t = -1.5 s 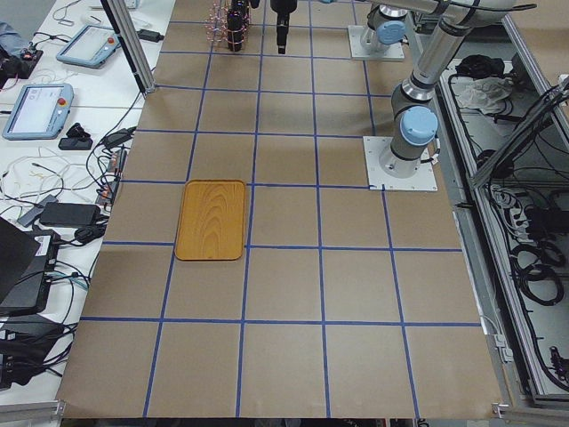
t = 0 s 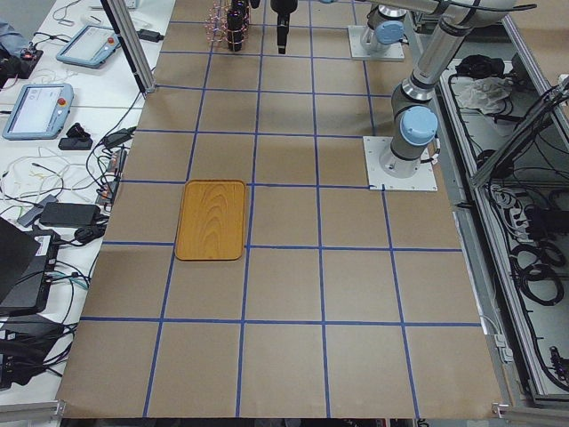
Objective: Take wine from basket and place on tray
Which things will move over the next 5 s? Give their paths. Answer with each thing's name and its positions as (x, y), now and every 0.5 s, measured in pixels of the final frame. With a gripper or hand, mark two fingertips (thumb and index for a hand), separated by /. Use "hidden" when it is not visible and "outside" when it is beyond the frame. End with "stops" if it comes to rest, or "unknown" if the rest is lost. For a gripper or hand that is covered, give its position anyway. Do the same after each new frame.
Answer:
dark wine bottle: (238, 20) (238, 20) (238, 20) (238, 20) (238, 20) (238, 20) (238, 20) (238, 20) (238, 11) (243, 3) (257, 2)

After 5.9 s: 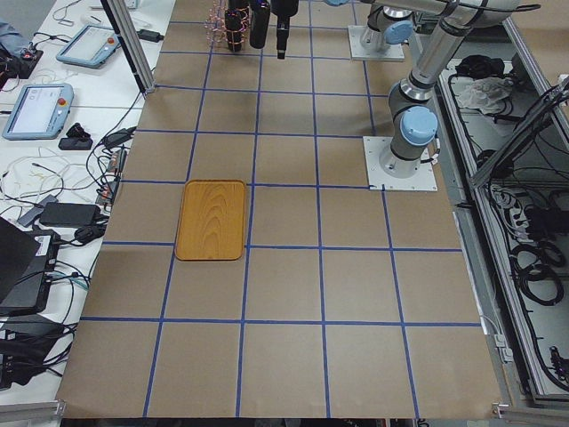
dark wine bottle: (260, 24) (270, 58) (277, 68) (284, 78) stops
robot's left gripper: (281, 59)/(283, 41) (281, 60)/(282, 42) (281, 61)/(282, 42) (280, 61)/(282, 43) (280, 61)/(282, 43) (280, 61)/(282, 43) (280, 56)/(280, 38) (282, 46)/(282, 30) (285, 50)/(284, 35) (285, 60)/(285, 45) (284, 63)/(284, 48)
robot's right gripper: outside (273, 31)/(274, 26) (280, 50)/(282, 45) (286, 57)/(288, 52) (286, 56)/(289, 47) (270, 31)/(276, 18) outside outside outside stops

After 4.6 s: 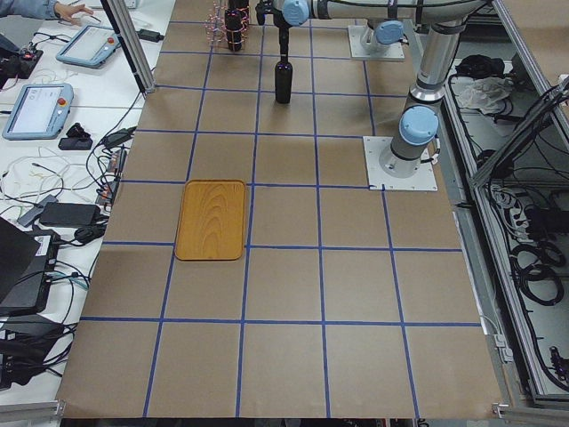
dark wine bottle: (283, 79) (283, 78) (283, 76) (278, 73) (261, 96) (240, 133) (228, 161) (221, 184) (215, 204) (216, 208) (217, 211)
person's hand: (84, 6)/(93, 12) outside outside (19, 41)/(15, 46) outside outside outside outside outside outside outside
robot's left gripper: (284, 61)/(284, 46) (284, 63)/(284, 49) (285, 60)/(285, 54) (281, 54)/(282, 48) (256, 61)/(257, 55) (236, 103)/(238, 95) (222, 146)/(224, 137) (210, 179)/(213, 170) (209, 195)/(212, 186) (209, 199)/(214, 185) (213, 182)/(220, 161)

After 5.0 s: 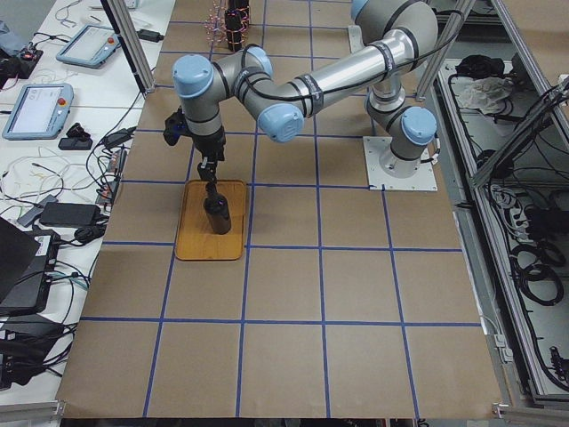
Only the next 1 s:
robot's left gripper: (214, 179)/(221, 159) (232, 111)/(239, 93) (254, 51)/(259, 32)

